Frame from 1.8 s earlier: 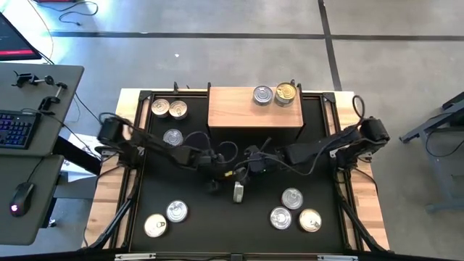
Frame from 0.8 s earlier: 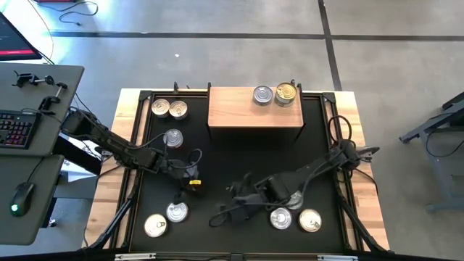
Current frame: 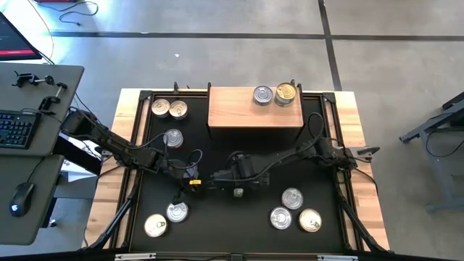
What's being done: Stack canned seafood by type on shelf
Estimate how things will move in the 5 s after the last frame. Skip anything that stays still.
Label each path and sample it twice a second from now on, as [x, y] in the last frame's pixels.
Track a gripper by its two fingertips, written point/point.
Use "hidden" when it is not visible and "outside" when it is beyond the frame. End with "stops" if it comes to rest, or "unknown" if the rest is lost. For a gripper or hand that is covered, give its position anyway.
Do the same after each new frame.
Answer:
silver can with green label: [238, 188] hidden hidden hidden [263, 134] [263, 123] [263, 106] [263, 95] stops
left gripper: [174, 204]/[201, 194] [174, 204]/[201, 194] [174, 204]/[201, 194] [181, 199]/[208, 187] [191, 192]/[216, 179] [194, 184]/[221, 171] [193, 176]/[222, 164] stops
right gripper: [239, 195]/[239, 178] [238, 191]/[238, 174] [239, 189]/[239, 172] [247, 172]/[249, 155] [256, 151]/[261, 134] [260, 133]/[266, 116] [260, 115]/[268, 98] [260, 105]/[269, 88] stops

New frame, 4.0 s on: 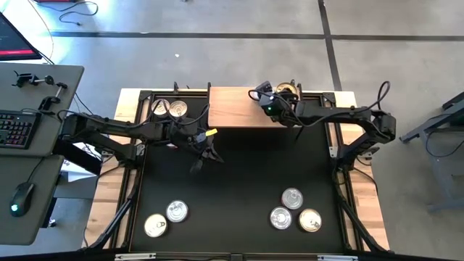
left gripper: [191, 173]/[223, 162] [191, 173]/[223, 162] [191, 173]/[223, 162] [191, 173]/[223, 162] [191, 173]/[223, 162] [192, 173]/[223, 162] [192, 173]/[224, 161] [192, 173]/[224, 161] [192, 172]/[224, 160] [188, 170]/[221, 158] [176, 178]/[210, 167]
right gripper: [260, 104]/[269, 87] [260, 103]/[269, 86] [259, 102]/[268, 86] [259, 102]/[268, 85] [259, 102]/[268, 85] [259, 102]/[268, 85] [259, 102]/[268, 84] [259, 103]/[268, 84] [260, 106]/[271, 85] [260, 119]/[272, 97] [255, 153]/[265, 132]

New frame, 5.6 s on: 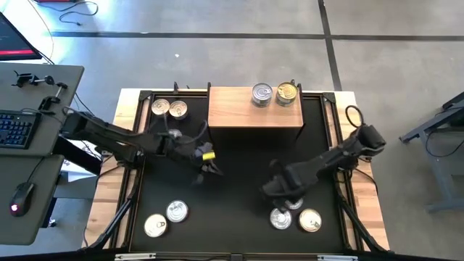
silver can with pink label: [291, 199] [291, 199] [274, 196] [263, 195] [255, 195] [247, 194] [243, 194] [242, 194] stops
left gripper: [194, 186]/[223, 175] [213, 213]/[230, 197] [199, 204]/[217, 190] [200, 206]/[218, 192] [207, 212]/[224, 197] [215, 218]/[231, 203] [216, 219]/[233, 202] [216, 218]/[234, 201] stops
right gripper: [273, 194]/[273, 165] [292, 206]/[294, 180] [278, 205]/[278, 185] [267, 204]/[266, 186] [259, 204]/[259, 186] [251, 204]/[251, 186] [247, 204]/[247, 185] [245, 204]/[245, 185] [243, 204]/[243, 185] stops

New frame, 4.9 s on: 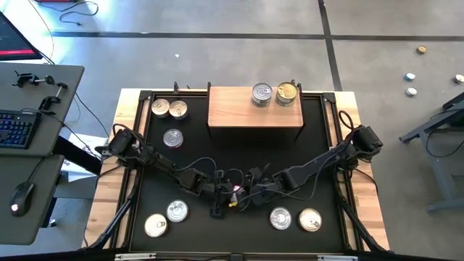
silver can with pink label: [239, 193] [239, 191] [239, 192] [239, 192] [239, 192] hidden hidden hidden [229, 148] [226, 112] [232, 109]
left gripper: [218, 216]/[236, 198] [220, 215]/[237, 196] [213, 208]/[230, 192] [206, 201]/[222, 188] [199, 193]/[215, 181] [187, 179]/[210, 166] [178, 168]/[207, 154] [174, 166]/[204, 151] [160, 157]/[194, 140] [156, 162]/[191, 145] [160, 162]/[194, 145]
right gripper: [240, 203]/[240, 183] [240, 202]/[240, 182] [239, 202]/[240, 182] [239, 202]/[239, 182] [238, 202]/[238, 183] [234, 201]/[234, 182] [231, 199]/[231, 181] [230, 190]/[231, 171] [227, 157]/[232, 139] [226, 122]/[231, 104] [232, 118]/[237, 100]

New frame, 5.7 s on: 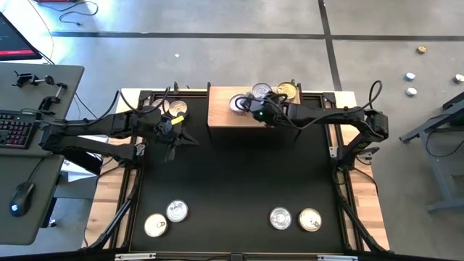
silver pull-tab can: [281, 218] [281, 218] [281, 218] [281, 218] [281, 218] [281, 218] [279, 217] [273, 212] [267, 207] [262, 203] [262, 204]
left gripper: [166, 161]/[199, 144] [167, 161]/[199, 144] [167, 161]/[199, 143] [168, 159]/[199, 140] [170, 159]/[203, 143] [181, 174]/[211, 163] [204, 222]/[220, 208] [208, 224]/[223, 210] [211, 226]/[227, 212] [214, 226]/[230, 212] [224, 222]/[239, 203]
right gripper: [240, 113]/[245, 96] [245, 118]/[250, 100] [242, 115]/[248, 99] [244, 117]/[249, 101] [252, 137]/[257, 116] [271, 182]/[274, 154] [287, 216]/[288, 191] [278, 215]/[279, 191] [268, 213]/[270, 191] [264, 213]/[267, 192] [276, 216]/[279, 192]

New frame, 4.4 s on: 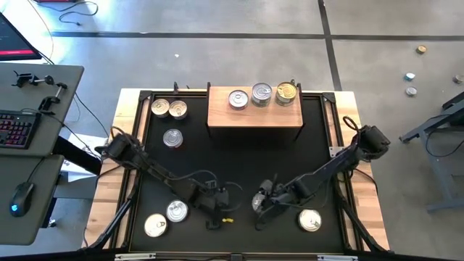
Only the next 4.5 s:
silver pull-tab can: [262, 202] [262, 204] [262, 204] [261, 205] [256, 207] [256, 198] [259, 188] stops
left gripper: [213, 228]/[229, 214] [220, 222]/[234, 203] [236, 223]/[253, 204] [236, 224]/[254, 205] [236, 226]/[254, 207] [235, 222]/[253, 205] [235, 212]/[252, 196] [238, 207]/[253, 190] [238, 210]/[256, 192] [239, 208]/[257, 189]
right gripper: [261, 212]/[263, 191] [278, 217]/[280, 193] [270, 213]/[274, 191] [266, 214]/[269, 194] [260, 217]/[263, 197] [260, 209]/[263, 189] [268, 201]/[271, 179] [269, 200]/[273, 180] [263, 198]/[266, 179] [260, 197]/[262, 178]

